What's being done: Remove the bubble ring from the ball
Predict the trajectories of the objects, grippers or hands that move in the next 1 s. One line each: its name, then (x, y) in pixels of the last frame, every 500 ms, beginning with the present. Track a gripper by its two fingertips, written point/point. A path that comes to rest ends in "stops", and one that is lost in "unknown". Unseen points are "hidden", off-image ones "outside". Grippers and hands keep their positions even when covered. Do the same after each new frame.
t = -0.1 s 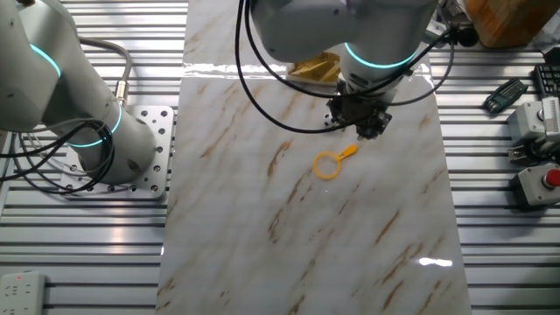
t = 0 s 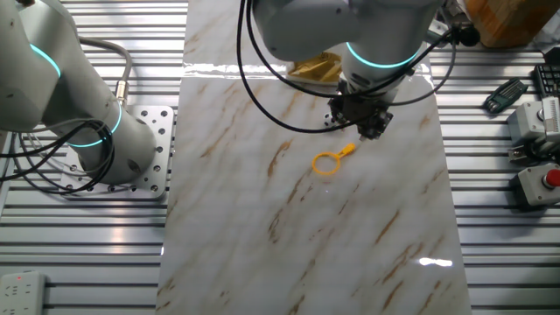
gripper: (349, 131)/(356, 135) (338, 123)/(369, 140) (338, 121)/(369, 139)

